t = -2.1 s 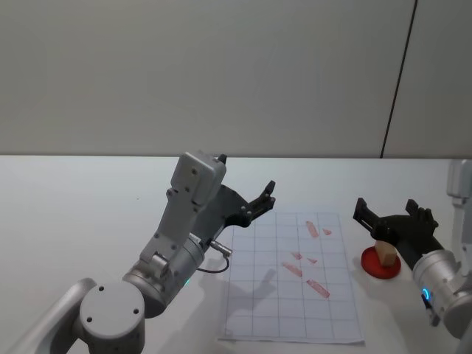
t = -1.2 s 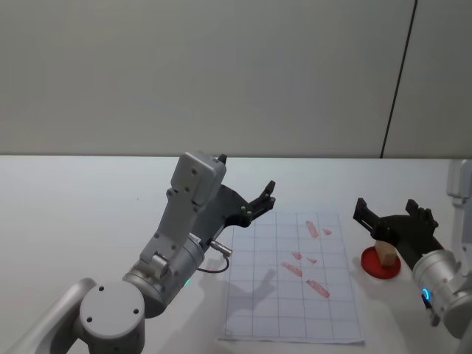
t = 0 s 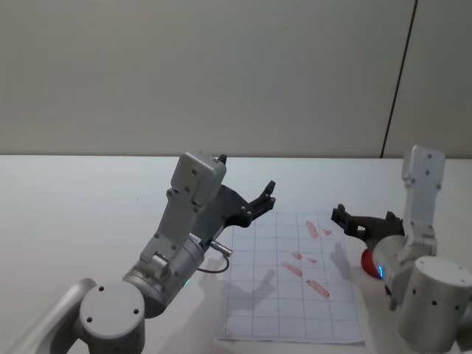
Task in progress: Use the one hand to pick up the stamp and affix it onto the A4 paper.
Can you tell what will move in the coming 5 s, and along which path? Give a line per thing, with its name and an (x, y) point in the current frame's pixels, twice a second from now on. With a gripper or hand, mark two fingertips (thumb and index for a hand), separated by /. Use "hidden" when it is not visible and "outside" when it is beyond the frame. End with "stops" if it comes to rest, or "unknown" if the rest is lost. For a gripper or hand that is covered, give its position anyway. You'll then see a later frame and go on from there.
wooden stamp: (385, 251) (385, 251) (385, 251) (385, 251) (385, 251) (385, 251) (385, 251) (385, 251) (393, 251) stops
round red ink pad: (381, 263) (381, 263) (381, 263) (381, 263) (381, 263) (381, 263) (381, 263) (381, 263) (388, 263) stops
hand on the right: (340, 206)/(389, 213) (352, 217)/(403, 223) (364, 227)/(416, 233) (376, 238)/(429, 243) (377, 241)/(429, 244) (375, 241)/(426, 242) (372, 242)/(422, 243) (375, 244)/(416, 244) (384, 246)/(406, 246) stops
robot's right gripper: (339, 208)/(384, 214) (357, 203)/(404, 209) (367, 229)/(415, 235) (374, 240)/(422, 244) (374, 244)/(422, 245) (371, 242)/(418, 243) (369, 243)/(415, 243) (371, 246)/(410, 246) (381, 247)/(399, 247) stops

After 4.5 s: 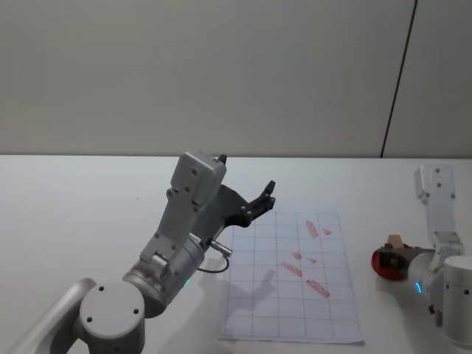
wooden stamp: (395, 252) (395, 251) (395, 250) (397, 255) (398, 260) (398, 260) (396, 252) (381, 222) (360, 198) (340, 188) (327, 187)
hand on the right: (386, 246)/(403, 246) (386, 245)/(403, 246) (386, 244)/(403, 245) (388, 250)/(405, 250) (389, 256)/(406, 255) (389, 257)/(406, 256) (387, 249)/(404, 248) (373, 217)/(389, 217) (353, 194)/(368, 193) (332, 185)/(348, 182) (318, 185)/(334, 182)
robot's right gripper: (385, 247)/(395, 247) (385, 248)/(396, 248) (384, 246)/(395, 246) (386, 251)/(397, 251) (388, 258)/(398, 258) (389, 261)/(399, 261) (386, 251)/(397, 251) (373, 213)/(383, 213) (348, 196)/(358, 195) (330, 183)/(340, 181) (314, 185)/(323, 183)

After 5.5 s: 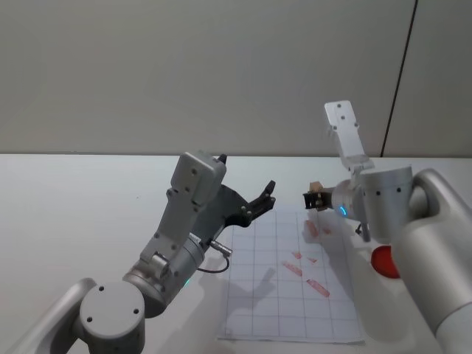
wooden stamp: (318, 196) (321, 204) (324, 209) (325, 210) (326, 212) (327, 217) (330, 221) (331, 223) (330, 217) (331, 197) (343, 185)
gridded A4 paper: (290, 277) (290, 277) (290, 277) (290, 277) (290, 279) (291, 282) (292, 286) (291, 288) stops
hand on the right: (308, 195)/(325, 191) (310, 202)/(328, 198) (312, 206)/(331, 204) (313, 207)/(332, 205) (314, 210)/(333, 207) (316, 216)/(335, 212) (319, 220)/(337, 216) (320, 222)/(339, 218) (320, 215)/(338, 212) (322, 193)/(339, 193) (334, 181)/(351, 181)
robot's right gripper: (309, 194)/(318, 192) (312, 202)/(321, 200) (315, 206)/(324, 205) (316, 207)/(325, 205) (317, 211)/(326, 209) (319, 217)/(328, 215) (321, 223)/(330, 222) (322, 228)/(331, 227) (319, 220)/(328, 219) (320, 189)/(330, 188) (331, 179)/(341, 178)

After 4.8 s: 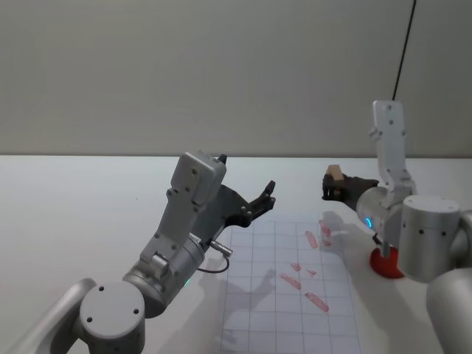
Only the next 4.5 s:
wooden stamp: (335, 181) (355, 195) (378, 215) (390, 230) (398, 242) (399, 249) (399, 256) stops
hand on the right: (327, 176)/(344, 176) (347, 191)/(364, 190) (370, 211)/(387, 210) (382, 226)/(399, 225) (388, 237)/(409, 236) (385, 242)/(413, 239) (382, 247)/(418, 242) (378, 239)/(420, 234) (373, 221)/(420, 217) (370, 210)/(420, 207)
robot's right gripper: (325, 178)/(335, 177) (345, 192)/(355, 192) (370, 212)/(380, 211) (385, 228)/(395, 227) (388, 241)/(398, 239) (389, 247)/(400, 245) (381, 250)/(407, 246) (373, 251)/(417, 244) (368, 231)/(413, 226) (367, 206)/(413, 202)

